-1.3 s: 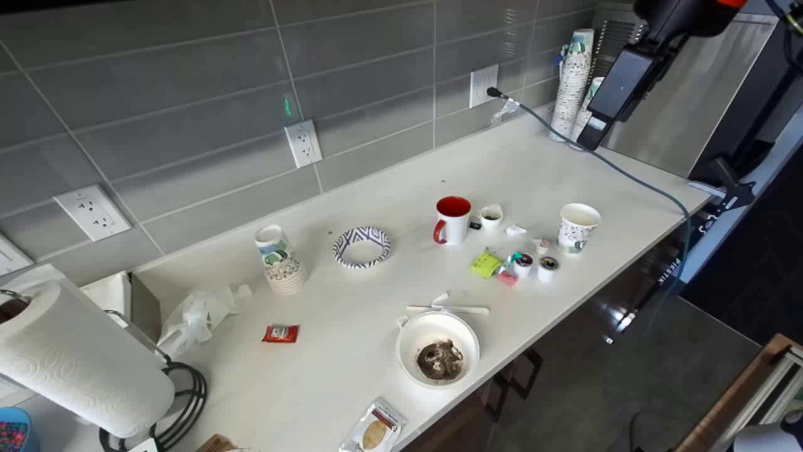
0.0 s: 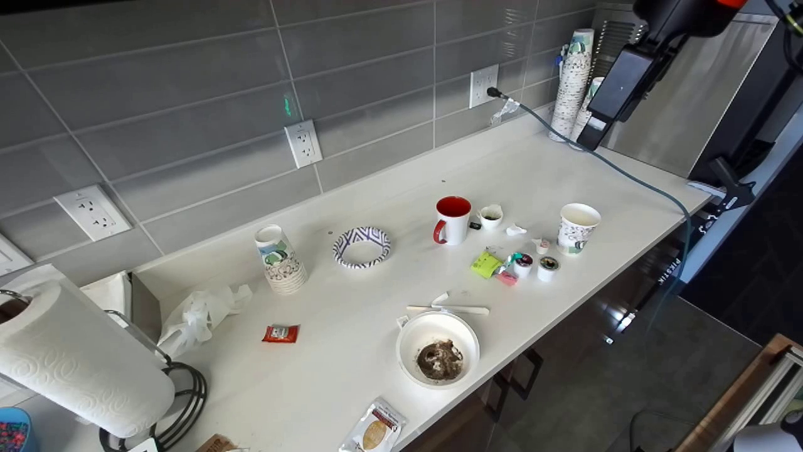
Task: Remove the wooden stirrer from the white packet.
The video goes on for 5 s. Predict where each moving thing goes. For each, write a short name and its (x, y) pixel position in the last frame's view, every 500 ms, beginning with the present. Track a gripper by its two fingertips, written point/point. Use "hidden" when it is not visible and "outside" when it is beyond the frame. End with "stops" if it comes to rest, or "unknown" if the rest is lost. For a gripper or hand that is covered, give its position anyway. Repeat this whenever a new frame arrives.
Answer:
gripper: (615, 118)/(587, 144) (615, 118)/(587, 144) (574, 139)/(560, 170) (531, 209)/(529, 241) (523, 249)/(521, 280) (520, 250)/(520, 281) (497, 250)/(501, 284) (488, 264)/(492, 296) (485, 290)/(494, 320) (482, 301)/(490, 330) (480, 298)/(487, 327)

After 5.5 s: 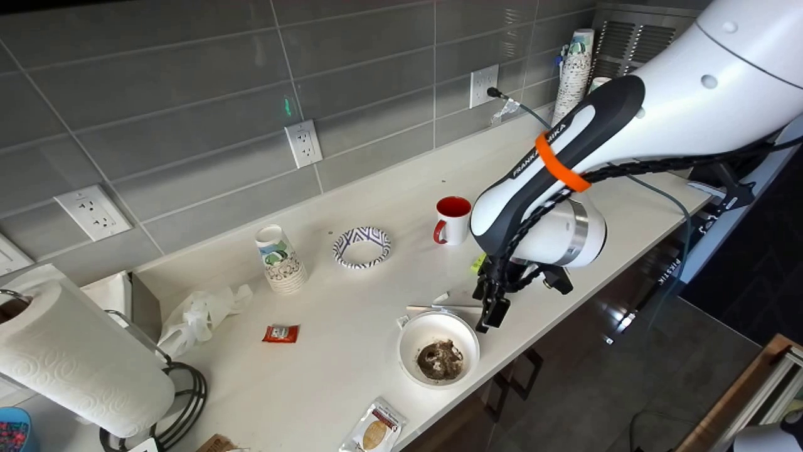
wooden stirrer in white paper packet: (448, 308) (448, 308) (448, 308) (448, 308) (448, 308) (448, 308) (448, 305) (448, 302) (448, 298) (448, 288) (448, 279)
gripper: (476, 300)/(481, 330) (484, 295)/(487, 326) (488, 290)/(492, 320) (483, 296)/(487, 325) (483, 302)/(487, 327) (483, 306)/(486, 323) (483, 311)/(484, 314) (484, 312)/(484, 313) (480, 306)/(480, 306) (479, 295)/(479, 296) (486, 285)/(486, 285)

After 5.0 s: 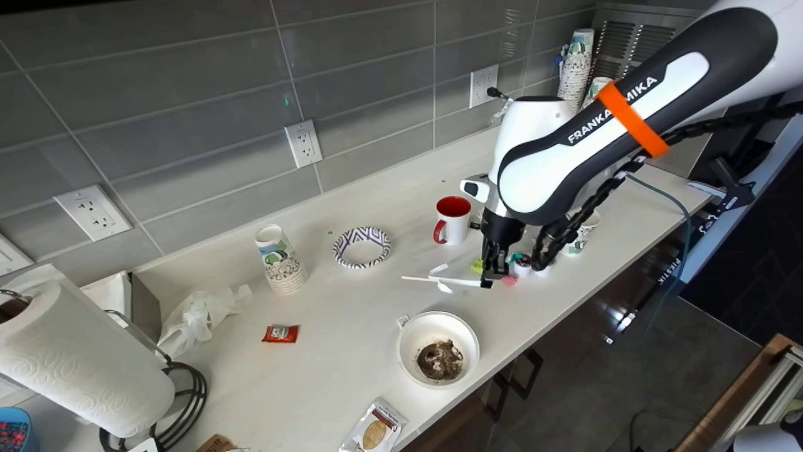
wooden stirrer in white paper packet: (448, 279) (465, 268) (483, 257) (502, 247) (510, 242) (515, 232) (524, 224) (530, 223) (528, 225) stops
gripper: (486, 285)/(486, 285) (507, 274)/(507, 274) (528, 253)/(528, 254) (546, 234)/(547, 234) (550, 224)/(550, 224) (544, 212)/(544, 213) (564, 197)/(564, 197) (562, 197)/(562, 197) (559, 198)/(559, 198) (568, 192)/(568, 192) (558, 198)/(557, 198)

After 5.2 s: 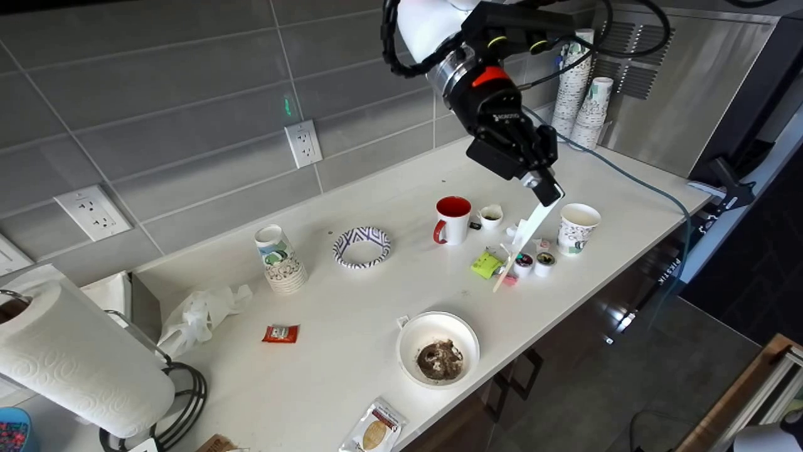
wooden stirrer in white paper packet: (527, 234) (545, 249) (550, 241) (538, 223) (526, 205) (515, 200) (517, 201) (517, 201) (518, 201) (513, 200) (499, 193)
gripper: (557, 201)/(557, 201) (583, 228)/(582, 228) (597, 208)/(597, 209) (592, 185)/(592, 186) (570, 184)/(570, 185) (557, 182)/(557, 183) (556, 185)/(556, 185) (561, 185)/(560, 186) (567, 184)/(567, 184) (552, 183)/(551, 183) (530, 179)/(530, 179)

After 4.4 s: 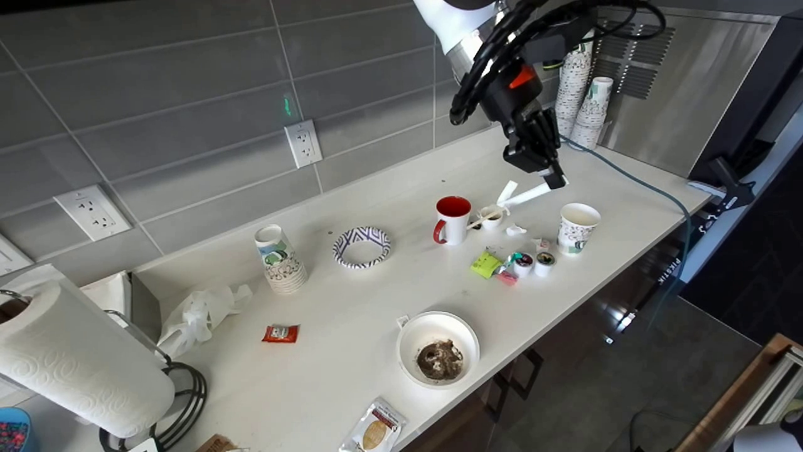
wooden stirrer in white paper packet: (516, 201) (502, 195) (489, 188) (488, 189) (487, 195) (492, 197) (487, 202) (495, 205) (501, 206) (498, 207) (486, 207)
gripper: (560, 183)/(560, 184) (539, 179)/(539, 179) (527, 180)/(527, 181) (534, 187)/(533, 187) (535, 191)/(535, 191) (537, 197)/(537, 197) (534, 200)/(534, 200) (530, 204)/(530, 204) (546, 204)/(546, 204) (548, 206)/(547, 206) (529, 200)/(529, 200)

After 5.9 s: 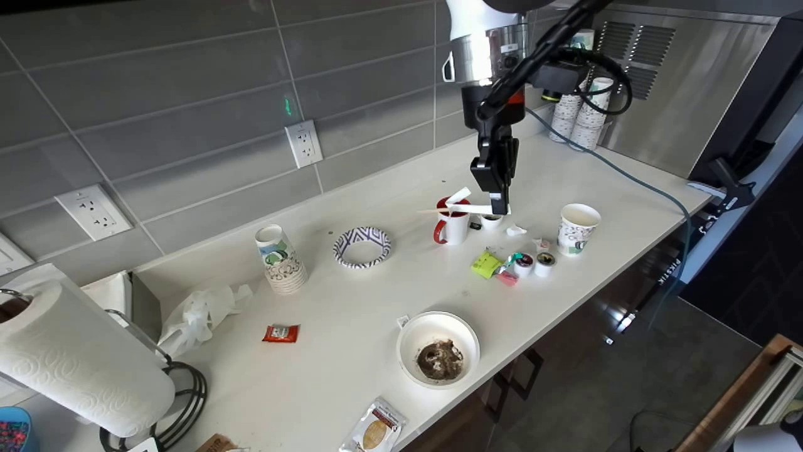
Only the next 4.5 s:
wooden stirrer in white paper packet: (464, 207) (462, 205) (491, 207) (566, 216) (604, 221) (601, 211) (556, 165) (511, 168) (533, 173) (536, 174)
gripper: (502, 211)/(502, 211) (508, 205)/(507, 205) (549, 206)/(548, 206) (647, 171)/(647, 172) (657, 211)/(657, 211) (653, 168)/(653, 168) (600, 132)/(600, 133) (556, 151)/(555, 151) (584, 148)/(584, 149) (582, 150)/(582, 150)

